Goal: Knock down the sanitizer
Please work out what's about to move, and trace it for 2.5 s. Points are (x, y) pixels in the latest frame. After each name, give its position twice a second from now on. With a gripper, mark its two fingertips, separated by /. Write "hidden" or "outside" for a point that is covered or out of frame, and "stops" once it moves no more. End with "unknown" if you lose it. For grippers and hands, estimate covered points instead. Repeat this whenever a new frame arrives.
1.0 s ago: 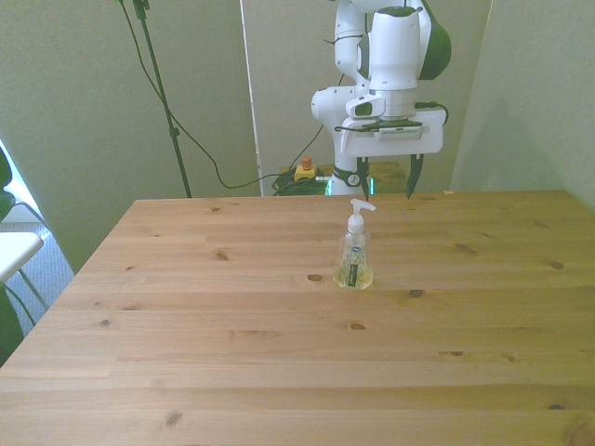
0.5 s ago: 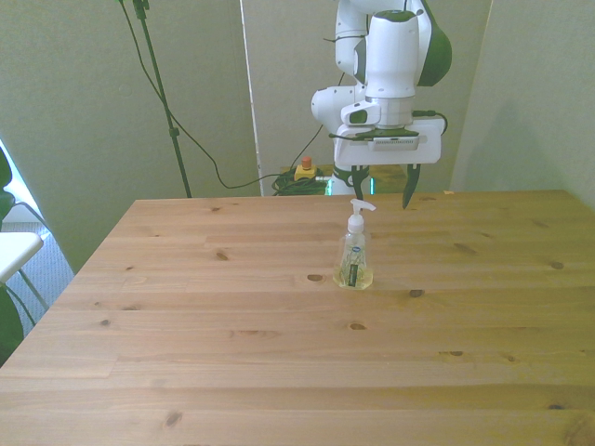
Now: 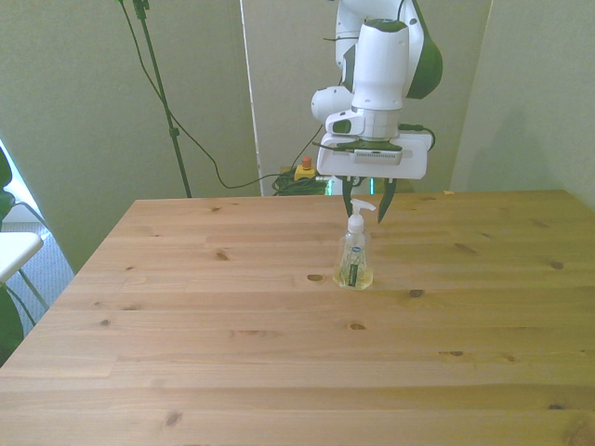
clear sanitizer pump bottle: (354, 253) (354, 253) (354, 259) (352, 276) (349, 298) (346, 319)
robot gripper: (351, 221)/(379, 223) (355, 236)/(366, 237) (356, 251)/(360, 252) (356, 259)/(360, 260) (358, 262)/(361, 263) (359, 265)/(363, 266)

